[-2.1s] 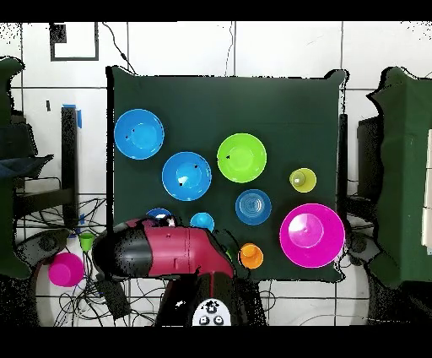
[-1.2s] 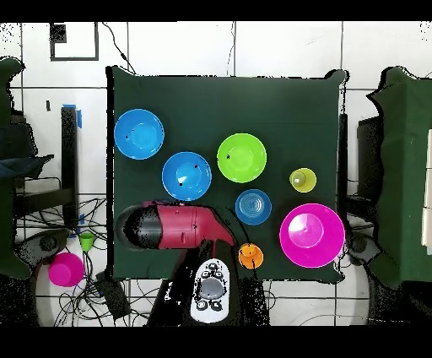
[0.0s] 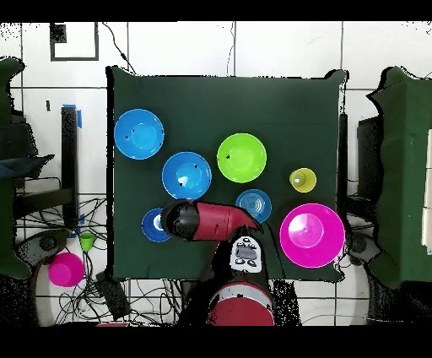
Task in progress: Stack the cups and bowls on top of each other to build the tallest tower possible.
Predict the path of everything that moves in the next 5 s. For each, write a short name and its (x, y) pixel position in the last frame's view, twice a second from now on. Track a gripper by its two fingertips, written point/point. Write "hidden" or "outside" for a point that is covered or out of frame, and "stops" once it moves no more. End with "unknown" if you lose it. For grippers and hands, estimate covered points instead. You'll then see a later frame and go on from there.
gripper: (195, 213)/(208, 212) (194, 219)/(207, 220) (189, 222)/(201, 223) (181, 212)/(193, 213) (182, 212)/(195, 213) (184, 223)/(196, 225) (183, 234)/(195, 238) (180, 240)/(192, 244) (171, 235)/(184, 238) (175, 230)/(187, 233) (185, 211)/(198, 214)

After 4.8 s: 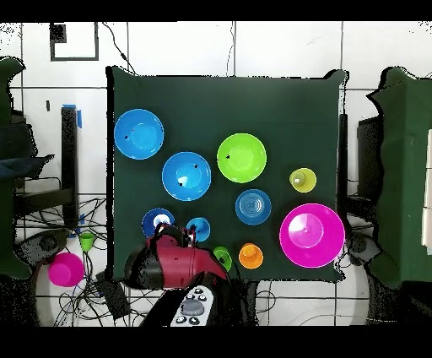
gripper: (180, 220)/(193, 223) (189, 200)/(202, 204) (194, 195)/(206, 199) (205, 201)/(217, 205) (212, 204)/(223, 208) (216, 206)/(228, 210) (220, 207)/(232, 210) (226, 206)/(238, 210) (228, 209)/(239, 212) (229, 209)/(240, 211) (238, 209)/(238, 209)

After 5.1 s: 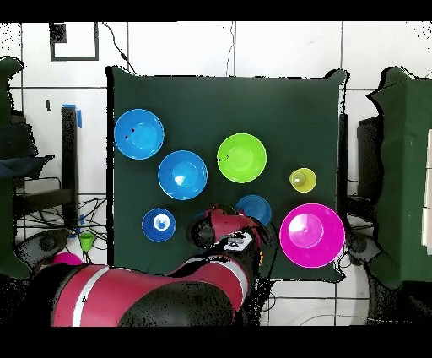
large blue bowl: (183, 175) (183, 175) (183, 175) (183, 175) (183, 175) (182, 174) (176, 172) (173, 171) stops
large green bowl: (242, 158) (242, 158) (242, 158) (242, 158) (241, 157) (239, 152) (238, 149) (238, 147) (239, 144) (240, 139) (241, 136)
small translucent blue bowl: (253, 212) (257, 211) (259, 208) (257, 205) (250, 199) (237, 193) (232, 188) (230, 186) (230, 184) (232, 180) (233, 176)
gripper: (239, 208)/(239, 208) (242, 204)/(242, 204) (245, 197)/(245, 197) (243, 196)/(243, 196) (233, 191)/(233, 191) (221, 185)/(221, 185) (216, 181)/(216, 181) (216, 178)/(216, 178) (216, 175)/(216, 175) (217, 171)/(217, 171) (219, 166)/(219, 166)

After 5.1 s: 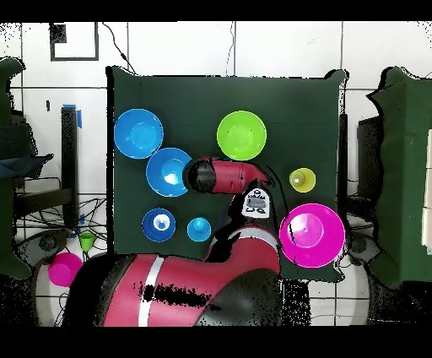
large green bowl: (242, 136) (244, 129) (245, 121) (246, 113) stops
small translucent blue bowl: (234, 176) (235, 170) (236, 162) (237, 155) (236, 156) (232, 159) (229, 163) (229, 163) (230, 165) (230, 172) (230, 175)
gripper: (219, 165)/(219, 165) (222, 158)/(222, 158) (223, 151)/(223, 151) (224, 144)/(224, 144) (222, 149)/(222, 149) (216, 158)/(216, 158) (213, 162)/(213, 162) (214, 162)/(214, 162) (214, 164)/(214, 164) (214, 173)/(214, 173) (210, 174)/(220, 177)

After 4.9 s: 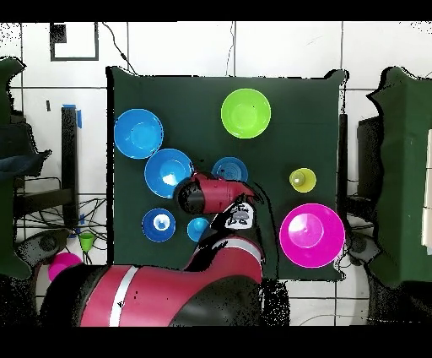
gripper: (213, 175)/(215, 175) (211, 175)/(222, 178) (209, 180)/(221, 184) (206, 186)/(217, 189) (202, 182)/(214, 186) (192, 187)/(203, 192) (181, 205)/(193, 210) (181, 217)/(193, 223) (184, 218)/(195, 223) (185, 216)/(196, 221) (185, 222)/(195, 228)

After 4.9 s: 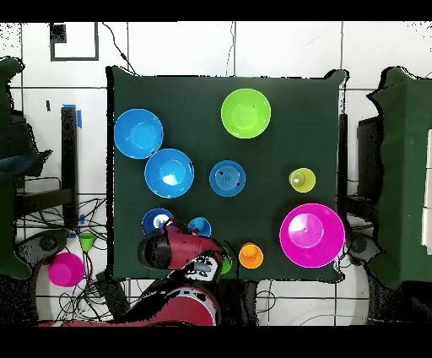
blue cup: (199, 230) (199, 231) (201, 230) (207, 215) (204, 202) hidden hidden hidden hidden hidden hidden
gripper: (185, 222)/(195, 228) (191, 226)/(191, 226) (193, 223)/(193, 223) (199, 206)/(199, 206) (196, 195)/(196, 195) (193, 192)/(193, 192) (194, 175)/(194, 175) (200, 164)/(200, 164) (207, 165)/(207, 165) (211, 169)/(211, 169) (211, 176)/(211, 176)

